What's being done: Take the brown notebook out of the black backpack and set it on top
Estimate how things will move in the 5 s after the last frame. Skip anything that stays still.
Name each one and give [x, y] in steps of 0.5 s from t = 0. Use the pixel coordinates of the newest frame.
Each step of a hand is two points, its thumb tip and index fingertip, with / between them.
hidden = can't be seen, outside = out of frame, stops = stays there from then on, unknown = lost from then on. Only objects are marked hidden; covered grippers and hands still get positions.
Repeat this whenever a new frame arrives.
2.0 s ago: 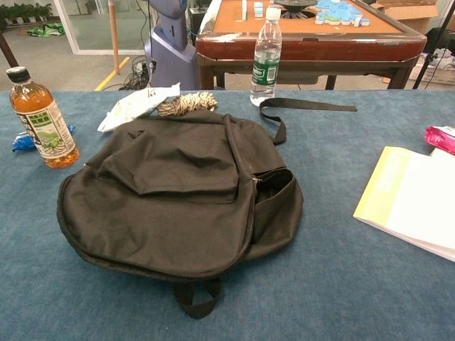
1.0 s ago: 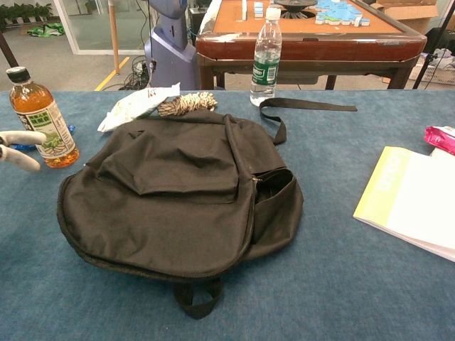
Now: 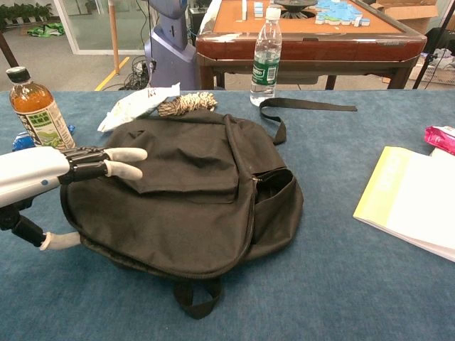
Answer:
black backpack: [181, 197] [183, 195] [183, 194] [182, 187] [181, 175] [181, 172] [179, 170] [178, 168] [176, 166] stops
left robot hand: [90, 237]/[141, 175] [102, 206]/[130, 192] [111, 162]/[125, 172] [126, 115]/[138, 125] [135, 80]/[145, 93] [130, 73]/[141, 86] [121, 72]/[132, 84] [111, 71]/[123, 83] [100, 70]/[112, 81] [97, 73]/[109, 84] [93, 74]/[105, 85]
right robot hand: outside outside outside outside [434, 201]/[388, 143] [338, 242]/[277, 194] [273, 239]/[225, 200] [242, 228]/[202, 194] [223, 222]/[188, 188] [223, 229]/[187, 192] [218, 226]/[185, 192]

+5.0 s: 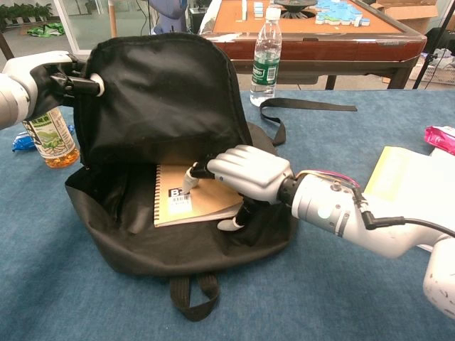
black backpack: [174, 166] [172, 165] [171, 164] [171, 164] [172, 168] [174, 177] [175, 183] [173, 182] [173, 184] [175, 187] [178, 191]
brown spiral notebook: [198, 184] [192, 179] [194, 175] [192, 167] [214, 147] [287, 127] [331, 98] [356, 106] [338, 118] [303, 137] [273, 161]
left robot hand: [93, 74]/[105, 85] [86, 75]/[99, 85] [82, 76]/[95, 86] [81, 77]/[93, 86] [83, 79]/[96, 87] [95, 84]/[105, 81] [98, 86]/[109, 70] [86, 82]/[97, 61] [82, 87]/[95, 64] [84, 96]/[98, 72] [83, 113]/[94, 78]
right robot hand: [218, 226]/[185, 192] [204, 211]/[183, 194] [200, 194]/[190, 191] [197, 174]/[190, 174] [215, 116]/[205, 124] [302, 7]/[287, 12] [398, 0]/[383, 0] [391, 2]/[377, 6] [343, 20]/[328, 25] [285, 58]/[257, 49] [276, 34]/[256, 11]

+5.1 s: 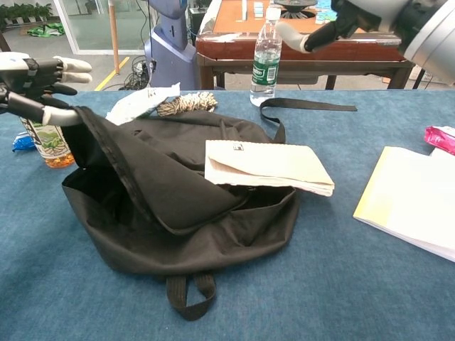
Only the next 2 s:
left robot hand: [82, 117]/[92, 79] [45, 139]/[61, 92] outside outside outside
right robot hand: [277, 26]/[259, 0] [329, 18]/[323, 0] [423, 36]/[441, 0] outside outside

